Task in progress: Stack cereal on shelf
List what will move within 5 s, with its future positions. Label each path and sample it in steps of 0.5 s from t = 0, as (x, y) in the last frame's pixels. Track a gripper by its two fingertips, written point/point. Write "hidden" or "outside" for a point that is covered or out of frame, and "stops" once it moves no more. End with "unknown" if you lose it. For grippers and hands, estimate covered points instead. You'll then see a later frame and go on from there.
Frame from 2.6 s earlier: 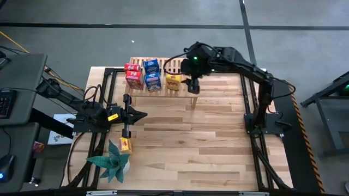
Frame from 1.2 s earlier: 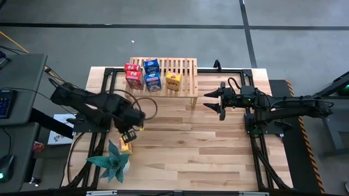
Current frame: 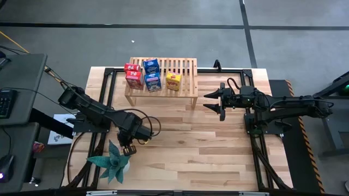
robot's left gripper: (123, 144)/(123, 144) (128, 140)/(128, 140) (128, 133)/(128, 133) (125, 137)/(125, 137) (126, 139)/(126, 139) (129, 139)/(129, 139) (130, 125)/(125, 133) (131, 128)/(128, 139) (123, 134)/(132, 140) (120, 134)/(130, 138) (119, 137)/(129, 140)

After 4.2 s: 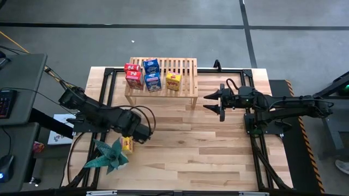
yellow cereal box: (127, 145) (127, 146) (126, 146) (126, 145) (127, 143) (129, 141) (143, 136) (160, 130) (174, 125) (175, 126) (177, 125)
robot's left gripper: (124, 131)/(134, 136) (122, 138)/(132, 141) (119, 137)/(129, 141) (118, 138)/(128, 141) (124, 138)/(134, 141) (125, 136)/(132, 139) (142, 128)/(145, 131) (166, 120)/(167, 125) (169, 123)/(170, 127) (169, 123)/(170, 128) (172, 123)/(173, 128)
robot's right gripper: (203, 105)/(204, 98) (203, 106)/(204, 99) (203, 106)/(204, 99) (203, 106)/(204, 99) (203, 106)/(204, 99) (203, 106)/(204, 99) (203, 106)/(203, 98) (199, 123)/(196, 114) (186, 133)/(184, 121) (176, 132)/(174, 119) (176, 132)/(175, 120)

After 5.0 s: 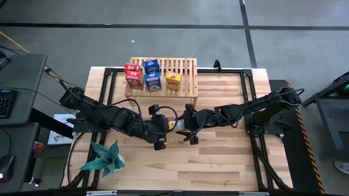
yellow cereal box: (177, 125) (184, 122) (191, 119) (199, 98) (199, 74) (187, 63) (181, 64) (179, 68) (178, 69) stops
robot's left gripper: (172, 123)/(173, 128) (172, 122)/(173, 129) (161, 110)/(165, 119) (157, 118)/(159, 126) (162, 120)/(162, 126) (160, 122)/(159, 128) stops
robot's right gripper: (176, 132)/(175, 120) (177, 130)/(176, 124) (193, 125)/(193, 119) (200, 111)/(201, 104) (197, 75)/(199, 69) (184, 69)/(186, 65) (180, 70)/(181, 66) (178, 74)/(179, 69) (178, 76)/(179, 71) (177, 78)/(180, 70) (181, 79)/(184, 71)

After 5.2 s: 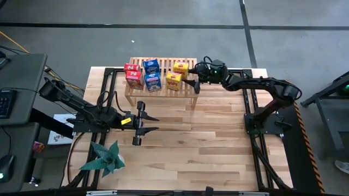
robot's left gripper: (159, 121)/(159, 128) (159, 121)/(159, 128) (159, 121)/(159, 128) (158, 113)/(159, 119) (155, 102)/(157, 108) (160, 102)/(162, 107) (153, 102)/(155, 105) (151, 92)/(151, 92) (150, 88)/(150, 88) (152, 90)/(152, 90) (141, 66)/(141, 66)
robot's right gripper: (183, 80)/(186, 72) (189, 81)/(191, 72) (188, 76)/(188, 75) stops

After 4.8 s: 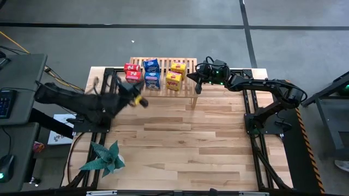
robot's left gripper: (146, 80)/(146, 80) (136, 60)/(136, 60) (123, 61)/(123, 61) (118, 70)/(118, 70) (119, 71)/(119, 71) (125, 70)/(125, 70) (126, 71)/(126, 71) (119, 66)/(119, 66) stops

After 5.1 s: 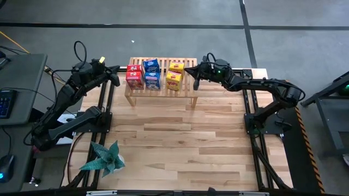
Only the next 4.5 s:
robot's left gripper: (119, 66)/(119, 66) (120, 68)/(120, 68) (139, 91)/(139, 91) (141, 110)/(141, 110) (137, 112)/(137, 112) (139, 113)/(139, 113) stops
robot's right gripper: (185, 69)/(185, 69) (193, 67)/(193, 67) (196, 74)/(196, 74) (196, 76)/(196, 76) (198, 77)/(198, 77) (209, 88)/(209, 88) (210, 101)/(210, 101) (211, 114)/(211, 114) (219, 112)/(219, 112) (218, 110)/(218, 110)

